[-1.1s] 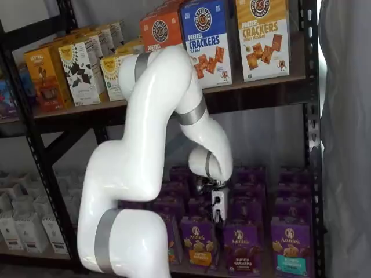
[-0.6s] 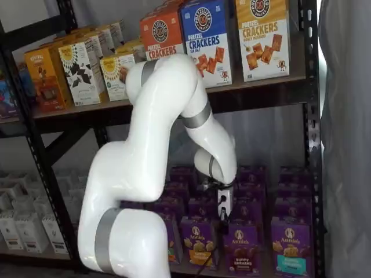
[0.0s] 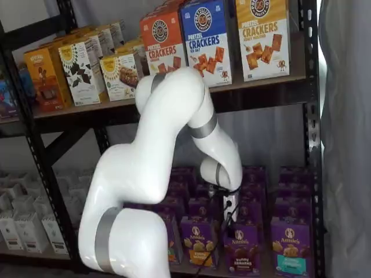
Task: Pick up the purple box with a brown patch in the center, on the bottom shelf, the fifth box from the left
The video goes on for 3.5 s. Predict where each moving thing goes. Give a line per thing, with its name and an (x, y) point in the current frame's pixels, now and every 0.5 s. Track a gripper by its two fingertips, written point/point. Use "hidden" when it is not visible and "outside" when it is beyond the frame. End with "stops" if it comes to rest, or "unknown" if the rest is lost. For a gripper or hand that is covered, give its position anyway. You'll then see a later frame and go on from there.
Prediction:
purple box with brown patch: (242, 248) (242, 248) (242, 248) (242, 248) (242, 248) (242, 248) (240, 251) (238, 254)
gripper: (232, 235)/(234, 216) (234, 240)/(237, 221) (235, 242)/(237, 224) (235, 241)/(236, 228) (234, 240)/(236, 229) (235, 240)/(236, 231) (234, 240)/(235, 232) (231, 243)/(232, 235)

